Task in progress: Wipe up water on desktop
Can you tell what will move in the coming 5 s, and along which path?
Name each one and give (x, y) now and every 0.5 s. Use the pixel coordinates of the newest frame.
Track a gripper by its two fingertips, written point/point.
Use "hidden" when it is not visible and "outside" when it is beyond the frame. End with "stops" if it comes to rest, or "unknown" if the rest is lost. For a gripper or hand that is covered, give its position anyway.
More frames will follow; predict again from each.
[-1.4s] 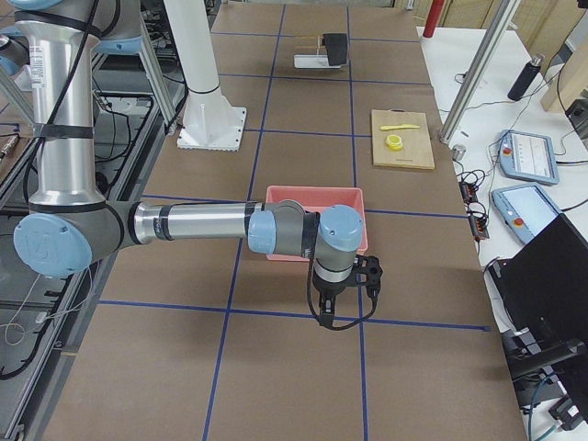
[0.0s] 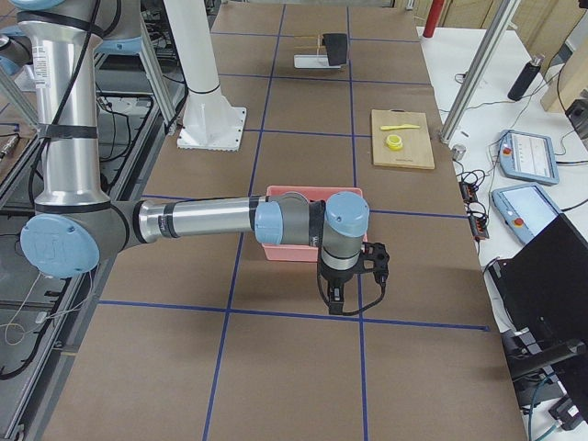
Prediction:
robot's left gripper: outside outside outside/(341, 3) (337, 15)/(340, 18) (337, 25)/(340, 27) (339, 30)/(342, 32) (339, 32)/(341, 34) (338, 34)/(340, 36) stops
robot's right gripper: (332, 277)/(333, 310) (332, 274)/(333, 307) (335, 268)/(336, 301) (336, 260)/(338, 293) (336, 257)/(338, 290) (336, 257)/(338, 290) (337, 257)/(338, 289) (337, 257)/(339, 289) (337, 257)/(339, 289) (340, 256)/(342, 288) (342, 254)/(343, 287)

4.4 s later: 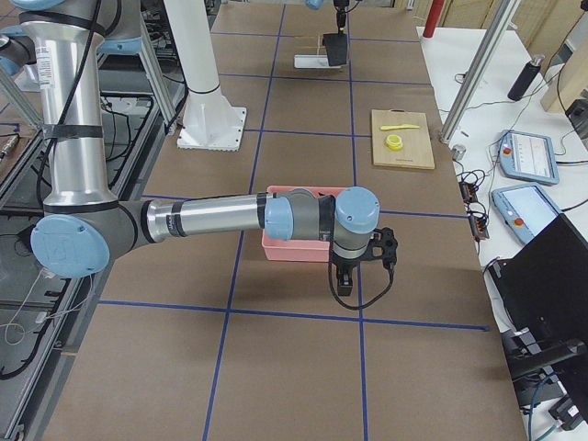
dark gray cloth: (335, 49) (337, 44) (338, 39) (341, 37) (351, 40) (361, 44) (368, 49) (365, 62) (363, 75) (357, 83) (351, 90)
robot's left gripper: (338, 37)/(339, 38) (338, 37)/(339, 37) (338, 35)/(338, 35) (343, 20)/(343, 20) (355, 5)/(355, 5) (369, 16)/(369, 15) (373, 38)/(373, 38) (372, 50)/(372, 50) (368, 60)/(369, 60) (357, 75)/(357, 75) (349, 81)/(350, 81)
robot's right gripper: (340, 256)/(341, 288) (341, 254)/(343, 287) (343, 253)/(345, 285) (344, 251)/(346, 283) (349, 235)/(354, 267) (349, 200)/(357, 229) (361, 145)/(375, 169) (349, 103)/(364, 122) (334, 88)/(349, 103) (329, 87)/(343, 100) (328, 88)/(342, 100)

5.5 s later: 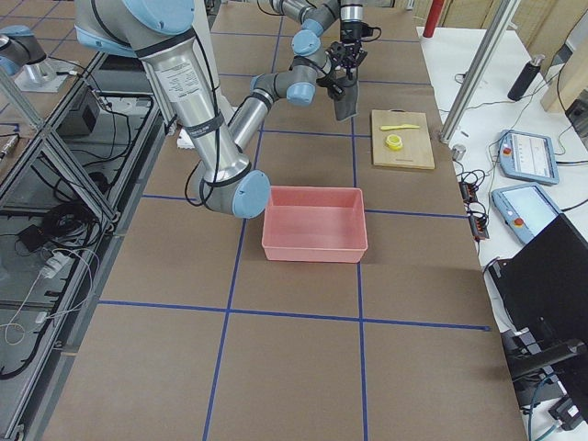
dark gray cloth: (345, 98) (345, 98) (344, 98) (342, 100) (341, 111) (342, 131) (344, 150) (341, 161) (329, 157) (317, 153) (305, 147)
robot's left gripper: (348, 82)/(348, 82) (348, 83)/(349, 83) (349, 83)/(349, 83) (348, 84)/(351, 84) (343, 76)/(357, 74) (347, 60)/(360, 59) (356, 42)/(359, 44) (357, 27)/(360, 32) (357, 24)/(360, 30) (359, 21)/(360, 28) (356, 5)/(354, 14)
robot's right gripper: (331, 91)/(340, 99) (332, 91)/(339, 98) (334, 94)/(336, 96) (334, 95)/(334, 95) (334, 97)/(334, 97) (339, 115)/(340, 116) (349, 139)/(349, 140) (339, 159)/(339, 159) (321, 162)/(321, 162) (305, 153)/(305, 153) (293, 141)/(293, 141)

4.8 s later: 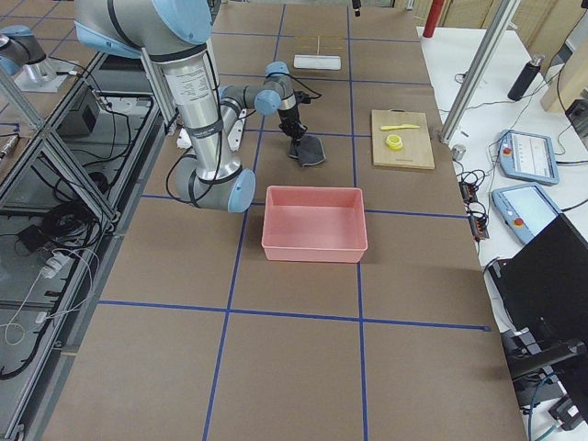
dark gray cloth: (309, 151) (296, 139) (286, 129) (304, 144) (322, 158) (339, 173) (326, 167) (314, 161) (305, 158) (303, 162) (310, 165)
robot's left gripper: (357, 10)/(357, 19) outside/(346, 7) stops
robot's right gripper: (297, 146)/(297, 146) (284, 128)/(284, 128) (287, 124)/(287, 125) (307, 144)/(307, 144) (328, 164)/(328, 165) (345, 176)/(345, 176) (336, 170)/(336, 170) (312, 161)/(312, 161) (291, 156)/(291, 156) (298, 164)/(299, 164) (316, 175)/(317, 175)

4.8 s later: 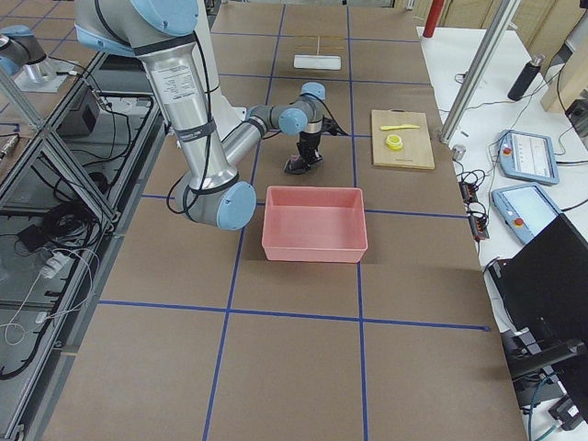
dark gray cloth: (301, 164) (326, 166) (350, 168) (373, 169) (395, 170) (366, 186) (349, 199) (339, 210) (331, 219) stops
robot's left gripper: outside/(343, 6) outside/(343, 6) outside/(344, 5) outside/(338, 6) outside/(327, 5) outside/(323, 5) stops
robot's right gripper: (310, 172)/(310, 172) (332, 178)/(332, 178) (351, 165)/(351, 166) (376, 147)/(376, 148) (395, 164)/(395, 165) (368, 183)/(368, 184) (336, 186)/(336, 187) (330, 187)/(333, 195) (330, 188)/(338, 211) (333, 225)/(342, 251) (328, 282)/(334, 315)

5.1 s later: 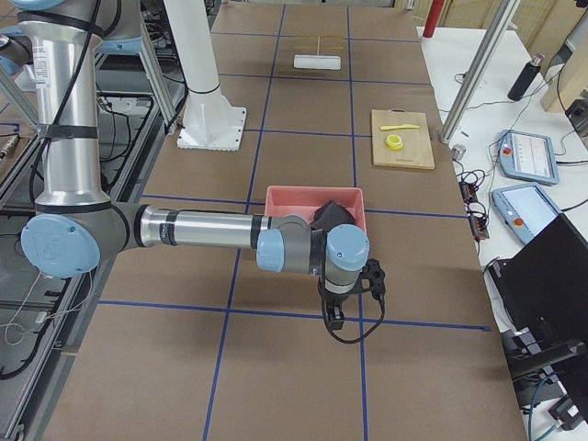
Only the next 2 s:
robot's right gripper: (326, 289)/(331, 322) (322, 298)/(326, 333) (322, 302)/(324, 336) (321, 302)/(323, 336) (320, 297)/(321, 331)

